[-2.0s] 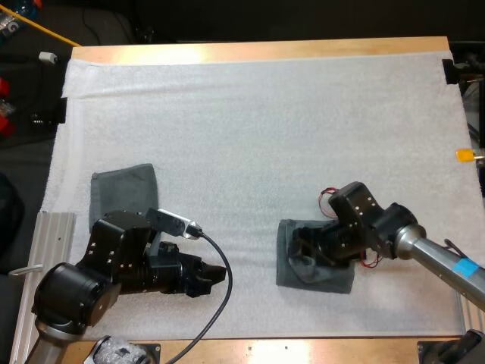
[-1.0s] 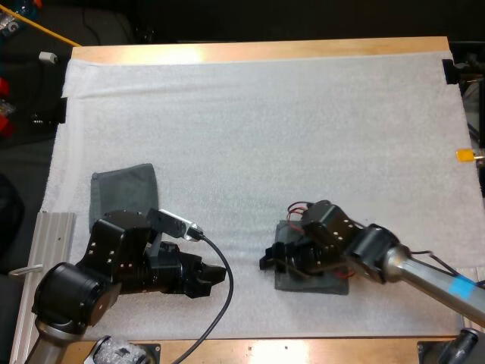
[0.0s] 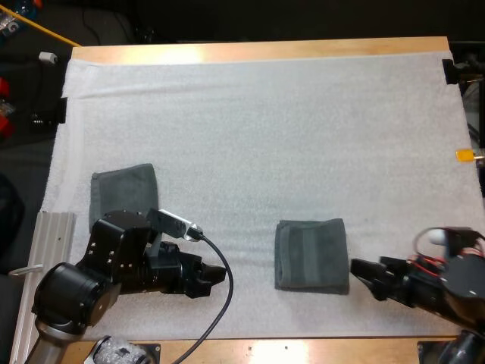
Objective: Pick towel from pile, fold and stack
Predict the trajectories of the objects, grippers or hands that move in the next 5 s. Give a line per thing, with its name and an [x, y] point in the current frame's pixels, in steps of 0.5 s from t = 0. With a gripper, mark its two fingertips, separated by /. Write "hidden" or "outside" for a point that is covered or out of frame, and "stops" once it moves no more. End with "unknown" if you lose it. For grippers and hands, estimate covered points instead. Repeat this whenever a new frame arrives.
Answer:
dark gray striped towel: [311, 256] [311, 256] [311, 256] [311, 256] [311, 256] [317, 256] [307, 251] [214, 203] [150, 187] [130, 192] [124, 195]
robot's left gripper: [203, 262]/[227, 268] [208, 255]/[236, 260] [245, 251]/[273, 249] [273, 258]/[300, 249] [282, 262]/[308, 250] [302, 269]/[321, 262] [301, 255]/[303, 254] [211, 204]/[212, 204] [139, 182]/[141, 182] [124, 192]/[125, 192] [113, 187]/[115, 187]
robot's right gripper: [349, 267]/[378, 254] [368, 280]/[400, 268] [368, 280]/[400, 269] [368, 280]/[400, 268] [368, 280]/[400, 268] [368, 280]/[400, 268] [368, 280]/[400, 268] [368, 280]/[400, 268] [368, 282]/[399, 270] [367, 282]/[399, 270] [365, 287]/[395, 274]

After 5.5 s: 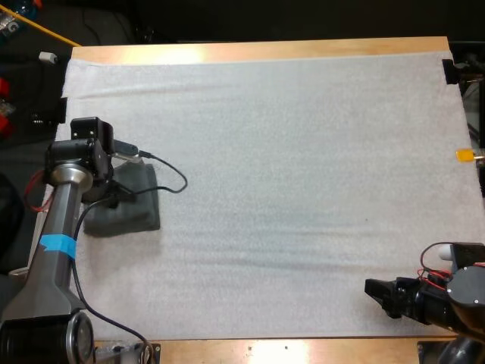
robot's left gripper: [73, 186]/[107, 188] [97, 194]/[129, 190] [108, 212]/[136, 201] [107, 202]/[135, 192] [106, 181]/[133, 170] [113, 192]/[140, 181] [94, 166]/[124, 154] [94, 168]/[126, 158] [134, 178]/[169, 178] [121, 192]/[159, 192] [109, 206]/[148, 207]
robot's right gripper: [365, 287]/[395, 274] [365, 287]/[395, 274] [365, 287]/[395, 274] [364, 288]/[394, 275] [364, 288]/[394, 275] [364, 287]/[394, 274] [362, 276]/[392, 263] [363, 266]/[396, 250] [354, 245]/[387, 229] [413, 211]/[450, 205] [433, 228]/[475, 221]

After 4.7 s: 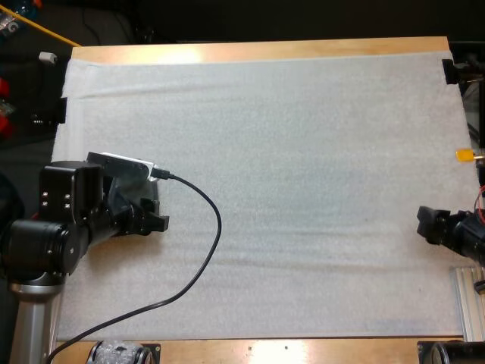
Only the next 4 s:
robot's left gripper: [120, 195]/[158, 196] [104, 231]/[143, 232] [83, 284]/[125, 288] [87, 317]/[127, 322] [91, 290]/[131, 298] [110, 258]/[148, 265] [115, 256]/[152, 263] stops
robot's right gripper: [424, 216]/[463, 209] [438, 234]/[482, 225] [454, 258]/outside [461, 284]/outside [461, 273]/outside [451, 257]/outside [436, 262]/[480, 252] stops

